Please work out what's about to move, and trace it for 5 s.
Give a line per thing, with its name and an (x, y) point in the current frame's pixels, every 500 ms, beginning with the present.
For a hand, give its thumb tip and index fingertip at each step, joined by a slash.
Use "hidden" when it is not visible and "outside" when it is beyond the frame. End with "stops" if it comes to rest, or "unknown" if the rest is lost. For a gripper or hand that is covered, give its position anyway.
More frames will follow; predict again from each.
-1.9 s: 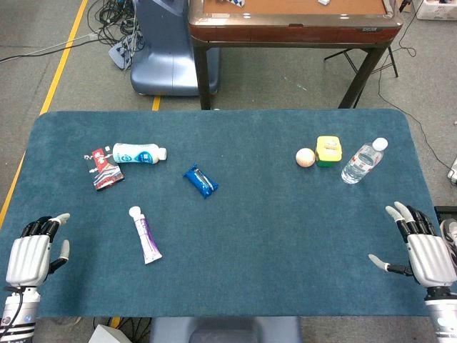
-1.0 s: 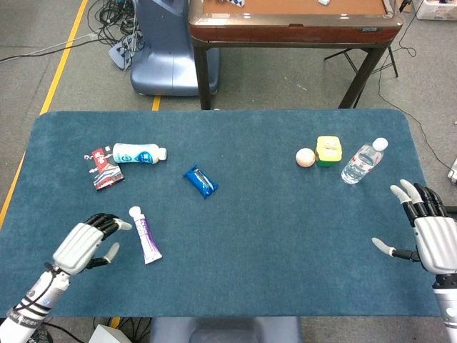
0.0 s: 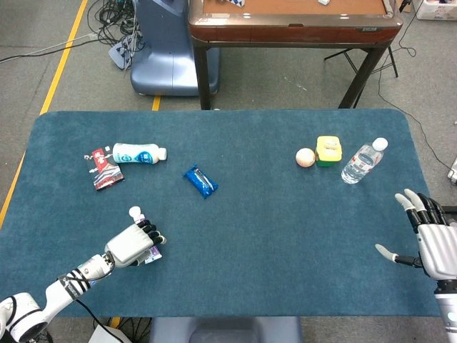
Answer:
purple and white toothpaste tube: (146, 237) (145, 236) (141, 233) (139, 232) (139, 232) (139, 232) (138, 229) (134, 226) (131, 221) stops
left robot hand: (151, 252)/(165, 242) (147, 258)/(161, 249) (128, 252)/(140, 238) (126, 247)/(130, 225) (137, 242)/(132, 214) (142, 241)/(135, 210) (138, 239)/(135, 207) (131, 237)/(130, 202) (125, 225)/(129, 189) (128, 229)/(131, 201) (130, 227)/(133, 204)
right robot hand: (376, 245)/(396, 194) (378, 248)/(399, 198) (378, 248)/(400, 198) (381, 250)/(402, 200) (386, 252)/(408, 203) (389, 254)/(413, 205) (390, 255)/(413, 206) stops

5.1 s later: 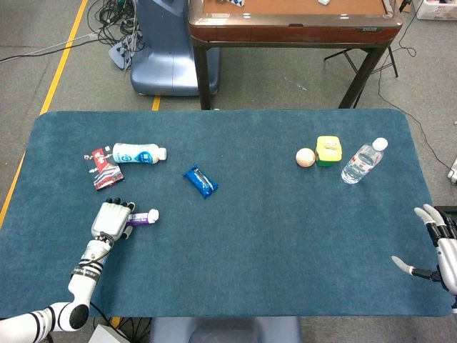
purple and white toothpaste tube: (131, 219) (131, 219) (131, 219) (136, 217) (161, 223) (175, 221) (187, 224) (193, 224) (192, 221) stops
left robot hand: (131, 227)/(134, 204) (133, 226)/(131, 204) (129, 223)/(133, 207) (137, 221)/(140, 205) (159, 227)/(164, 210) (173, 224)/(177, 207) (184, 227)/(190, 210) (191, 228)/(196, 211) (186, 225)/(190, 208) stops
right robot hand: (392, 257)/(415, 209) (391, 257)/(414, 208) (393, 257)/(416, 209) (376, 254)/(393, 202) (305, 254)/(298, 202) (251, 262)/(237, 217) (225, 258)/(213, 216) (218, 255)/(207, 214) (227, 252)/(219, 213) (227, 252)/(219, 213) (222, 252)/(212, 207)

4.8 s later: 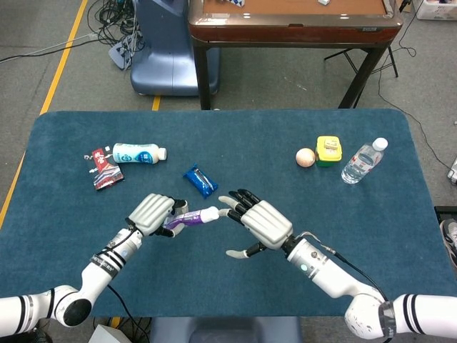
purple and white toothpaste tube: (190, 218) (195, 221) (197, 219) (198, 219) (199, 218) (200, 218) (198, 215) (195, 210) (192, 209) stops
left robot hand: (184, 224)/(186, 207) (188, 227)/(191, 212) (192, 225)/(194, 212) (193, 224)/(195, 210) (195, 223)/(195, 210) (196, 221)/(195, 209) (196, 219)/(193, 207) (193, 215)/(193, 202) (190, 212)/(191, 200) stops
right robot hand: (226, 252)/(218, 212) (214, 252)/(204, 199) (199, 249)/(189, 197) (193, 247)/(184, 196) (188, 246)/(180, 195) (184, 245)/(176, 193) (181, 242)/(174, 189) (183, 234)/(177, 184) (185, 233)/(177, 184) (183, 230)/(176, 180) (182, 228)/(174, 177)

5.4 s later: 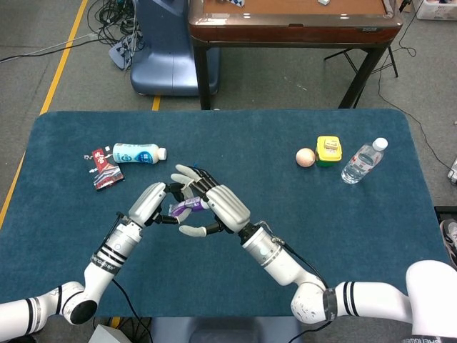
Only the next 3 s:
purple and white toothpaste tube: (191, 205) (190, 205) (187, 208) (182, 220) (174, 224) stops
left robot hand: (190, 209)/(191, 197) (188, 208)/(189, 197) (183, 212)/(184, 201) (179, 223)/(182, 212) (168, 224)/(176, 210) (135, 221)/(144, 201) (88, 217)/(93, 192)
right robot hand: (179, 229)/(171, 177) (178, 234)/(169, 179) (198, 233)/(187, 172) (222, 227)/(215, 168) (247, 221)/(244, 165) (282, 222)/(284, 170) (323, 229)/(333, 179)

